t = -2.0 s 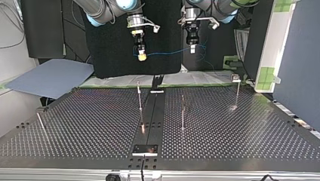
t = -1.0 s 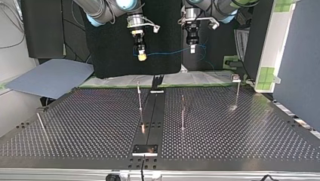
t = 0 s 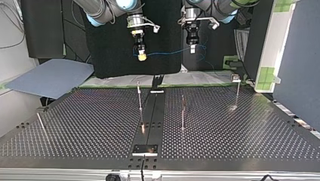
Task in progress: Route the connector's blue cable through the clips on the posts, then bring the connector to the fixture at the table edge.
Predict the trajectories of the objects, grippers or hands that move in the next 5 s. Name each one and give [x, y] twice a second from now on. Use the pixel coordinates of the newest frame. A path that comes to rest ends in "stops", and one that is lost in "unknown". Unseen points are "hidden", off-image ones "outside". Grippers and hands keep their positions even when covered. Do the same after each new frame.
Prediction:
robot's left gripper: [193, 52] [193, 52] [193, 52] [193, 52] [193, 52] [193, 52] [193, 52] [193, 52] [193, 52] [193, 52] [188, 48]

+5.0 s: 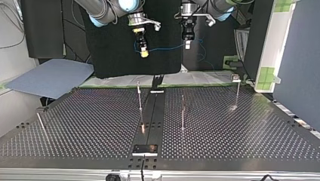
blue cable: [182, 46] [182, 46] [182, 43] [181, 46] [181, 50] [180, 63] [180, 76] [179, 80] [176, 87] [175, 91] [175, 93]
small cable connector: [146, 53] [146, 53] [146, 53] [144, 52] [141, 62] [137, 69] [136, 75] [131, 81] [127, 88] [124, 91] [121, 93]
robot's left gripper: [188, 48] [186, 49] [186, 46] [184, 49] [191, 54] [196, 65] [205, 81] [205, 87] [202, 95] [204, 100] [207, 103]
robot's right gripper: [145, 54] [145, 53] [145, 53] [144, 52] [140, 64] [135, 72] [136, 77] [129, 83] [126, 89] [123, 93] [120, 94]

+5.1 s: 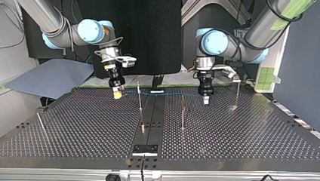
blue cable: [174, 94] [174, 95] [173, 97] [172, 99] [171, 102] [170, 106] [169, 103] [170, 103] [171, 105] stops
small cable connector: [121, 93] [118, 94] [117, 98] [116, 102] [114, 109] [111, 120] [111, 120] [113, 119] [114, 118] stops
robot's left gripper: [206, 103] [205, 109] [202, 113] [200, 118] [202, 123] [203, 124] [200, 125] [202, 122] [204, 111] [198, 104] [196, 92]
robot's right gripper: [120, 95] [118, 95] [114, 98] [114, 102] [115, 110] [111, 121] [112, 122] [113, 120] [114, 119] stops

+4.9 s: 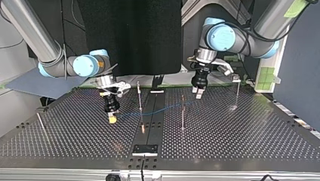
robot's left gripper: [197, 95] [192, 87] [191, 87] [187, 84] [180, 88] [169, 88] [157, 89] [158, 95] [163, 97] [168, 105] [172, 106]

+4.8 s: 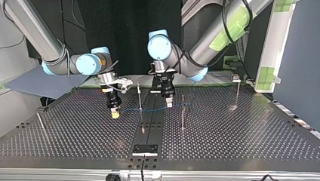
blue cable: [171, 106] [171, 106] [171, 106] [171, 106] [170, 106] [170, 106] [170, 106] [170, 106] [170, 105] [172, 101] [174, 96]
small cable connector: [118, 112] [118, 112] [118, 112] [118, 112] [117, 112] [117, 112] [117, 112] [117, 112] [117, 111] [118, 106] [119, 100]
robot's left gripper: [170, 104] [172, 108] [167, 108] [170, 110] [164, 109] [165, 111] [166, 111] [165, 111] [165, 110] [165, 103] [163, 94]
robot's right gripper: [118, 113] [118, 113] [118, 113] [118, 113] [115, 113] [116, 113] [116, 113] [116, 113] [116, 113] [118, 107] [119, 101]

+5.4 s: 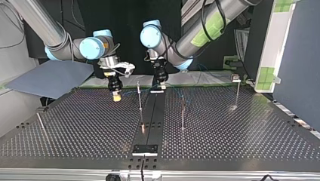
small cable connector: [119, 96] [121, 87] [121, 79] [116, 78] [113, 79] [112, 80] [111, 80] [108, 83] stops
robot's left gripper: [164, 88] [164, 84] [162, 82] [160, 79] [159, 77] [160, 79] [159, 79] [157, 83] [157, 84] stops
robot's right gripper: [119, 97] [120, 88] [121, 79] [114, 78] [112, 78] [110, 81] [110, 81] [107, 84] stops

